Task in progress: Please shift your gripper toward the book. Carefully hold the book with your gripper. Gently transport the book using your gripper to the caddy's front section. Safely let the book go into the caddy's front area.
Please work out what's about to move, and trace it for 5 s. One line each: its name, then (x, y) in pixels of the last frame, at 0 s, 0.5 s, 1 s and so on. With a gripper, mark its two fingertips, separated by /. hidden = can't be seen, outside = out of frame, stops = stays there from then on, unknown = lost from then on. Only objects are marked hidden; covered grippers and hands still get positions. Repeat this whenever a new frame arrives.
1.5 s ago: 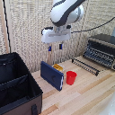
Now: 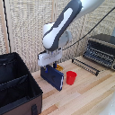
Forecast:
dark blue book: (52, 76) (52, 76) (51, 76) (50, 76) (50, 67) (50, 55) (49, 46) (47, 46) (41, 46) (34, 48) (29, 53)
gripper: (55, 67)/(48, 70) (56, 70)/(47, 74) (53, 72)/(49, 73) (52, 72)/(50, 73) (49, 64)/(47, 64) (49, 50)/(47, 50) (51, 41)/(48, 41) (48, 40)/(45, 40) (43, 40)/(40, 40) (38, 40)/(35, 39) (33, 45)/(30, 44)

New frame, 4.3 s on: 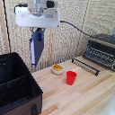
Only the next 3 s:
dark blue book: (37, 46) (31, 51) (25, 57) (20, 65) (15, 76) (11, 86) (12, 88)
gripper: (40, 39)/(37, 39) (35, 43)/(32, 42) (29, 48)/(26, 47) (24, 55)/(21, 54) (19, 66)/(16, 65) (12, 77)/(9, 75) (14, 79)/(12, 77)

